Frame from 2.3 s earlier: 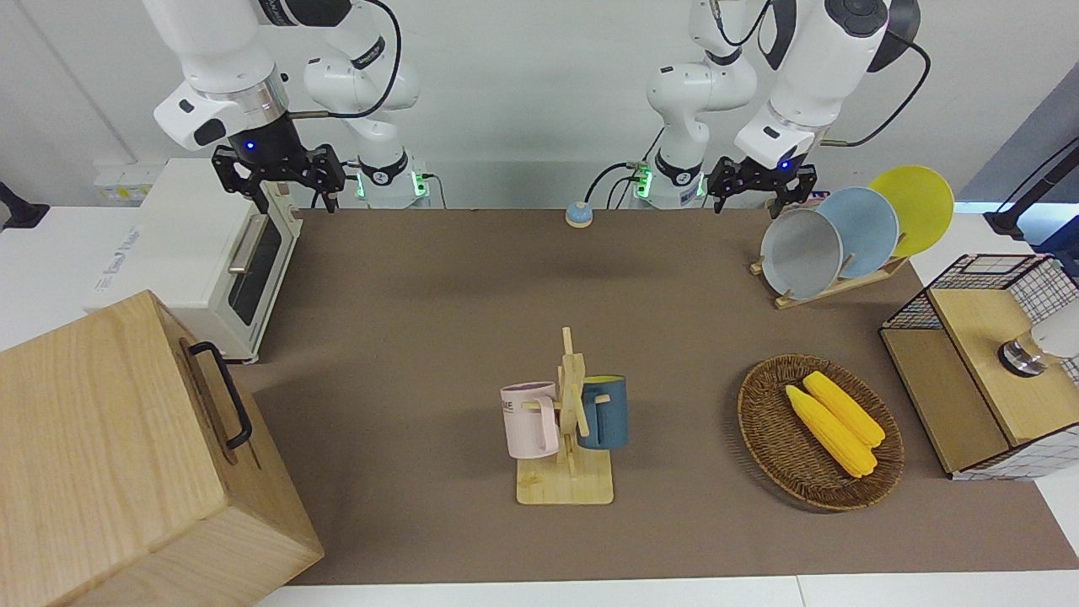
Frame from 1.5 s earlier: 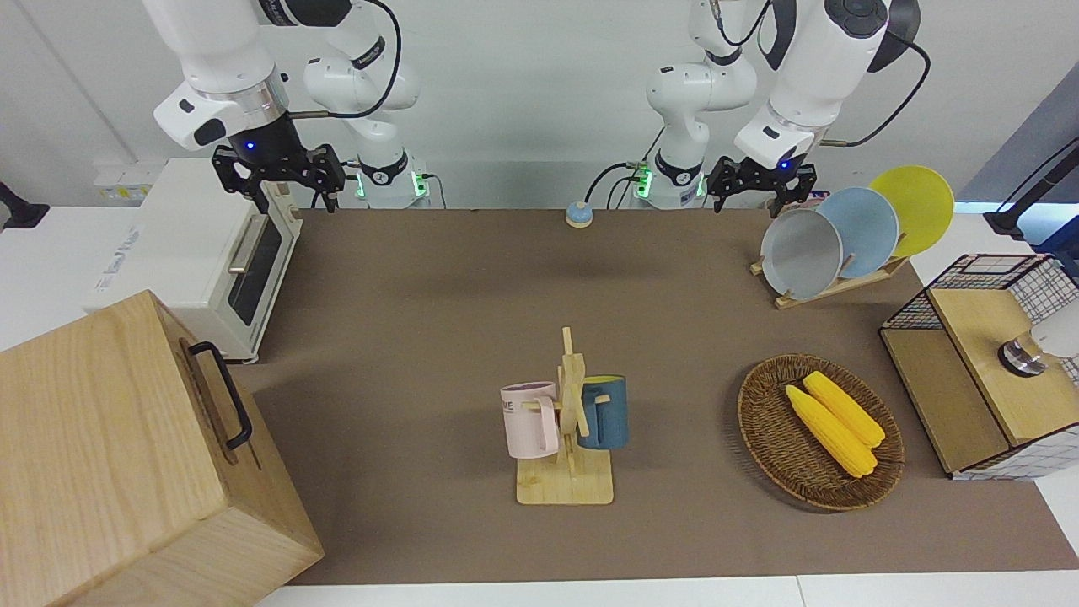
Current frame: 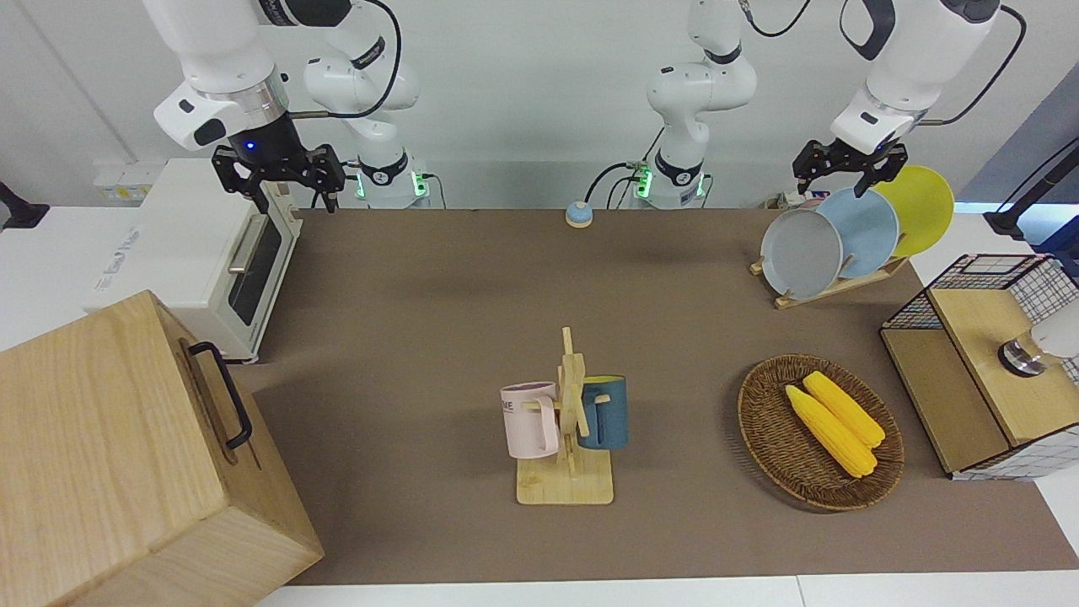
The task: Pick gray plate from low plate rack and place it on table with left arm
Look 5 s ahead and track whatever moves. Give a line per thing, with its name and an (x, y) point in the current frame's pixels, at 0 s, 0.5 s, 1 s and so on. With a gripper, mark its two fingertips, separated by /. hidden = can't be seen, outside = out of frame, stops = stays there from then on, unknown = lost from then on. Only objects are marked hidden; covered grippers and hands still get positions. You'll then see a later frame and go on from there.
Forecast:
gray plate: (801, 253) (801, 253) (801, 253) (801, 253) (801, 253) (801, 253) (801, 251) (801, 247) (792, 222) (778, 197) (751, 198)
robot's left gripper: (802, 191)/(855, 194) (815, 191)/(866, 193) (811, 207)/(862, 208) (806, 226)/(855, 226) (803, 240)/(850, 240) (808, 243)/(839, 243) (817, 244)/(823, 244) (818, 226)/(822, 226) (806, 191)/(811, 190) (800, 166)/(805, 165) (778, 167)/(782, 167)

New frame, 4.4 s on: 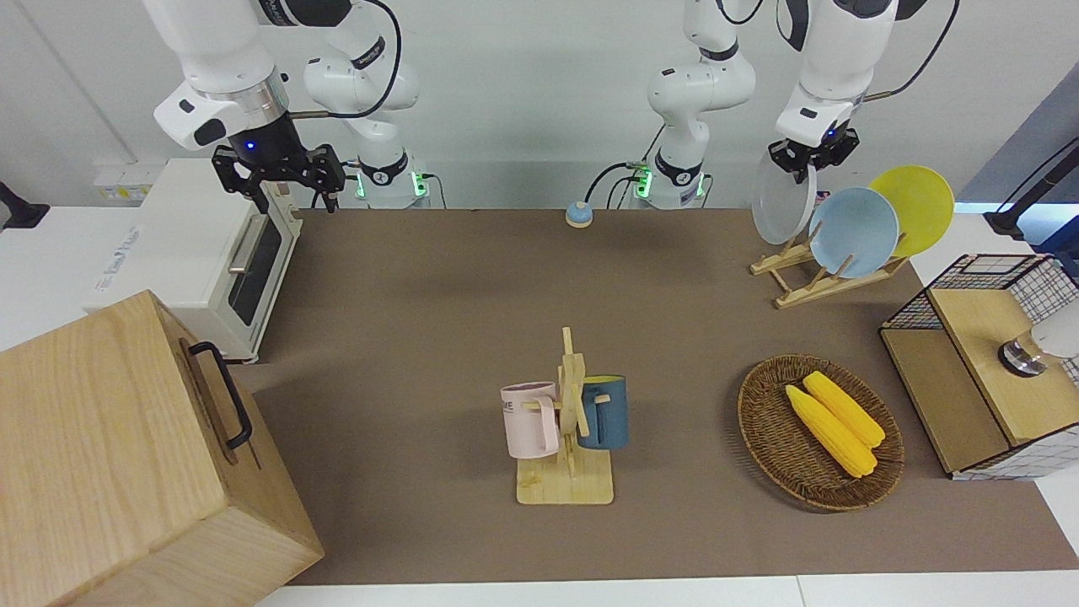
gray plate: (784, 197) (756, 198) (729, 199) (712, 220) (697, 245) (688, 253) (679, 260) (668, 260) (652, 263) (642, 268) (639, 271)
robot's left gripper: (799, 169)/(804, 168) (786, 166)/(791, 165) (750, 184)/(754, 185) (724, 231)/(728, 231) (713, 245)/(716, 246) (708, 255)/(711, 257) (693, 259)/(695, 260) (683, 260)/(685, 261) (660, 255)/(684, 267) (661, 255)/(693, 268) (680, 257)/(720, 266)

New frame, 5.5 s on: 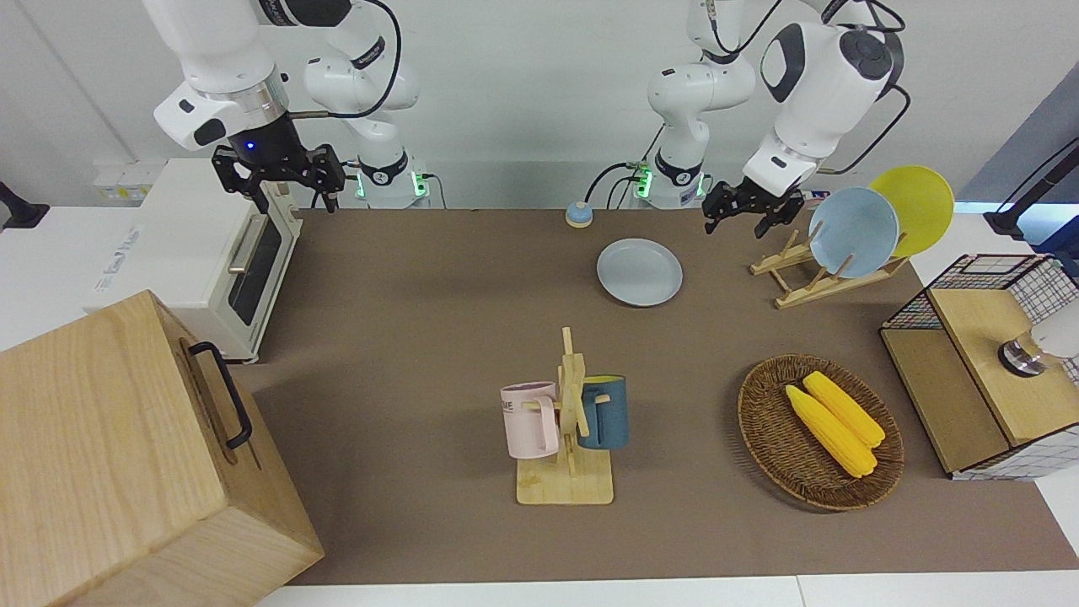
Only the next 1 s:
robot's left gripper: (716, 226)/(763, 229) (749, 208)/(798, 207) (762, 208)/(811, 206)

